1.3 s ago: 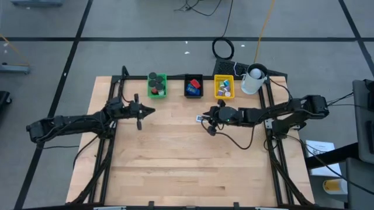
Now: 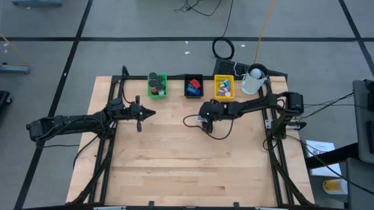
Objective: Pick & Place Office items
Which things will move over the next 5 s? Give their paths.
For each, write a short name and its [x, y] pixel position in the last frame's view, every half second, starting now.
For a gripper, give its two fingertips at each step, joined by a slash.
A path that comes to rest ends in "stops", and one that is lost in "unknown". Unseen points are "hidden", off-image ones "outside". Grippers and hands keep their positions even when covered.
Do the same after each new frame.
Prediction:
small white and blue box: [201, 118] hidden hidden hidden [194, 81] stops
robot's left gripper: [156, 112]/[156, 113] [156, 112]/[156, 113] [156, 112]/[156, 113] [156, 112]/[156, 113] [156, 111]/[156, 113] [156, 112]/[156, 113] [156, 112]/[156, 113] [155, 109]/[156, 111] [152, 110]/[153, 111] [148, 111]/[148, 112] [145, 107]/[145, 108]
robot's right gripper: [200, 122]/[203, 112] [199, 123]/[201, 115] [200, 120]/[201, 116] [196, 90]/[199, 87] [193, 82]/[196, 79] [192, 82]/[196, 78] [193, 84]/[197, 80] [212, 99]/[212, 99] [228, 108]/[228, 108] [237, 109]/[237, 109] [237, 106]/[237, 106]

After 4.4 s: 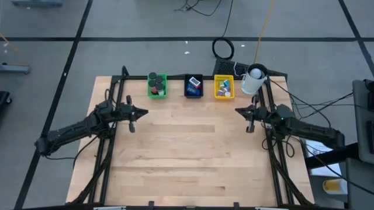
robot's right gripper: [235, 110]/[235, 110] [237, 108]/[237, 108] [237, 106]/[237, 106] [237, 106]/[237, 106] [237, 106]/[237, 106] [237, 106]/[237, 106] [237, 106]/[237, 106] [237, 106]/[237, 106] [239, 102]/[239, 102] stops

